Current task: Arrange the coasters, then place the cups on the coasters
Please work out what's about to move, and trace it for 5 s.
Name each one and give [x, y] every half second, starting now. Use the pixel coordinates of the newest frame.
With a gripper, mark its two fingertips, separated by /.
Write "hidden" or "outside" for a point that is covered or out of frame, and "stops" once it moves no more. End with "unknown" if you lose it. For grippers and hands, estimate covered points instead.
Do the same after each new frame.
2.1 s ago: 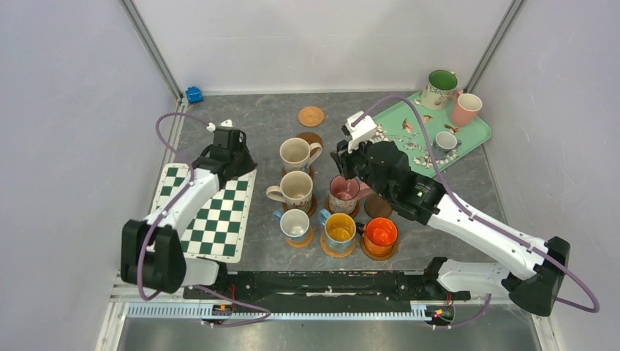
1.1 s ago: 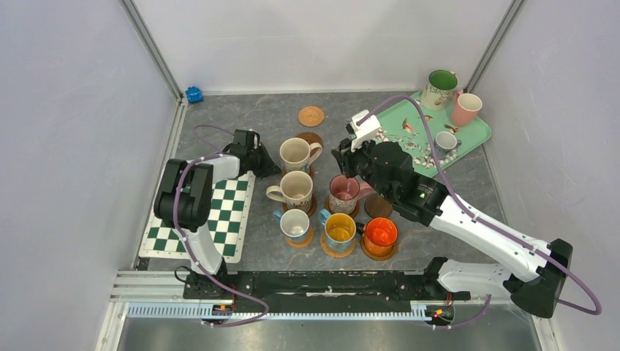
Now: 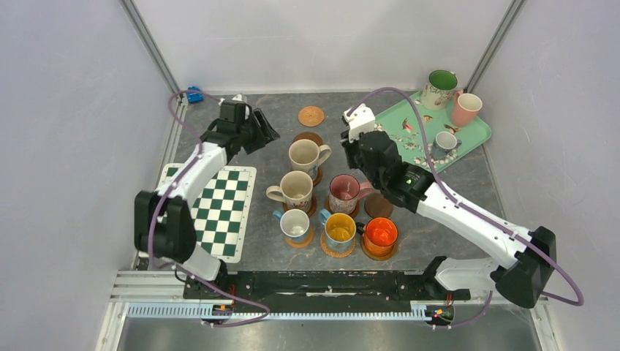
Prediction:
floral mug with green inside: [440, 90] [440, 90] [440, 90] [440, 90] [439, 91] [438, 92] [437, 93] [436, 94] [433, 97] [431, 99] [428, 101]
robot's left gripper: [265, 144]/[278, 136] [249, 167]/[272, 161] [240, 185]/[265, 182] [235, 189]/[261, 184] [231, 191]/[258, 186] [230, 191]/[256, 186] [223, 192]/[250, 187] stops
robot's right gripper: [345, 143]/[350, 140] [399, 106]/[407, 104] [420, 85]/[431, 84] [417, 87]/[430, 85] [425, 80]/[440, 77] [426, 84]/[441, 82] [428, 85]/[438, 83] [428, 87]/[434, 86] [423, 90]/[428, 88] [423, 90]/[425, 89] [416, 92]/[417, 91]

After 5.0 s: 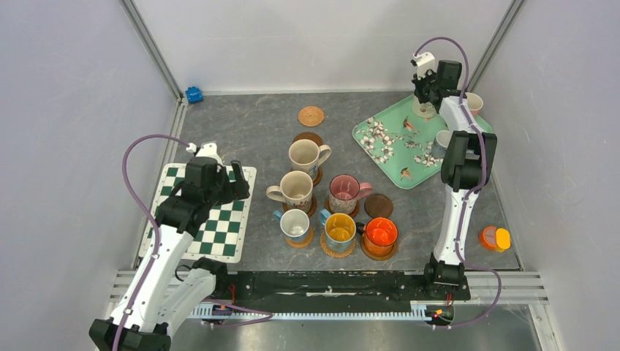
floral mug with green inside: [427, 101] [409, 106] [391, 110] [348, 113] [316, 119] [308, 124] stops
robot's right gripper: [416, 92]/[416, 92] [412, 96]/[412, 96] [388, 101]/[388, 101] [336, 103]/[337, 103] [304, 118]/[304, 118] [297, 120]/[297, 120] [298, 124]/[299, 124] [299, 125]/[299, 125] [298, 127]/[298, 127] [297, 130]/[297, 130] [296, 132]/[296, 132]

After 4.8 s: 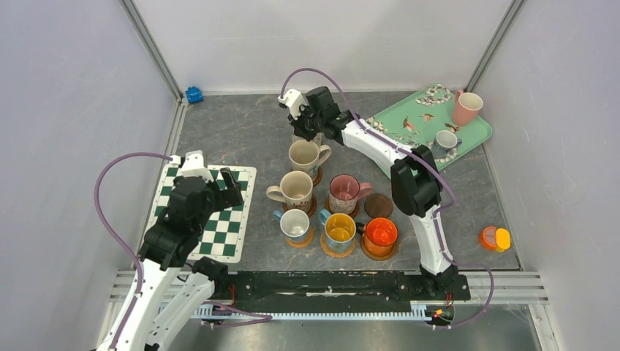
robot's right gripper: [296, 132]/[296, 132] [296, 132]/[296, 132] [296, 132]/[296, 132] [296, 132]/[296, 132] [295, 133]/[295, 132] [295, 133]/[296, 132] [297, 132]/[297, 131] [298, 133]/[298, 132] [297, 132]/[299, 129] [296, 116]/[302, 108] [337, 95]/[344, 92]

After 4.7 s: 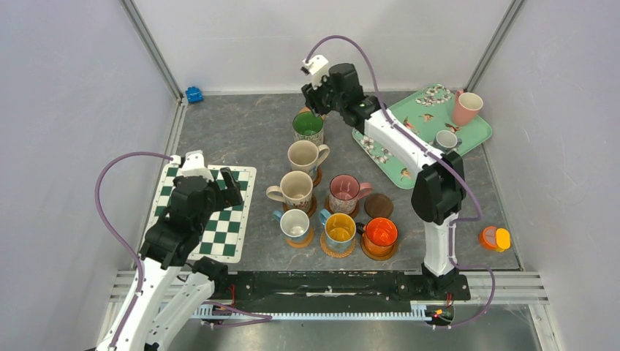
robot's right gripper: [308, 103]/[317, 95] [351, 97]/[353, 97] [342, 121]/[343, 121] [337, 127]/[338, 127] [331, 134]/[331, 134] [360, 106]/[363, 106] [422, 101]/[431, 102] [451, 96]/[465, 98] [445, 96]/[460, 96] [455, 96]/[470, 96] [451, 105]/[465, 104]

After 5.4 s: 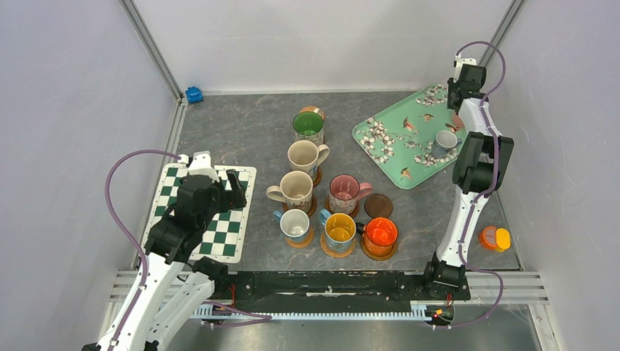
pink cup with white inside: [465, 112] [464, 113] [447, 99] [401, 96] [347, 95] [329, 97] [320, 95] [314, 88] [317, 93] [315, 94] [319, 97]
robot's right gripper: [453, 103]/[460, 103] [455, 104]/[455, 104] [443, 93]/[444, 93] [388, 93]/[388, 93] [339, 95]/[339, 94] [318, 97]/[319, 97] [314, 96]/[314, 96] [312, 92]/[312, 92] [318, 94]/[318, 94] [315, 98]/[315, 98] [314, 100]/[314, 99]

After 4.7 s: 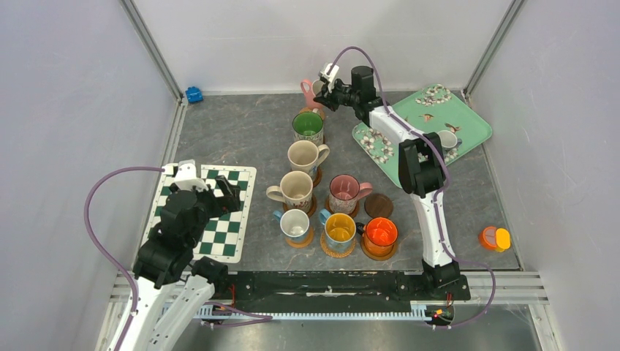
pink cup with white inside: [315, 94] [324, 99] [332, 87] [333, 85] [337, 93] [341, 102] [340, 109] stops
robot's left gripper: [209, 191]/[237, 186] [209, 190]/[238, 186] [208, 191]/[237, 185] [231, 159]/[260, 153] [243, 143]/[269, 135] [240, 135]/[264, 124] [240, 139]/[264, 128] [236, 146]/[261, 135] [231, 157]/[257, 146] [233, 168]/[258, 158] [232, 168]/[258, 157]
robot's right gripper: [314, 99]/[314, 98] [320, 102]/[320, 102] [331, 86]/[331, 86] [328, 87]/[328, 87] [337, 97]/[337, 97] [336, 104]/[336, 103] [335, 111]/[336, 109] [335, 94]/[342, 88] [358, 71]/[369, 72] [354, 90]/[363, 93] [353, 102]/[359, 105]

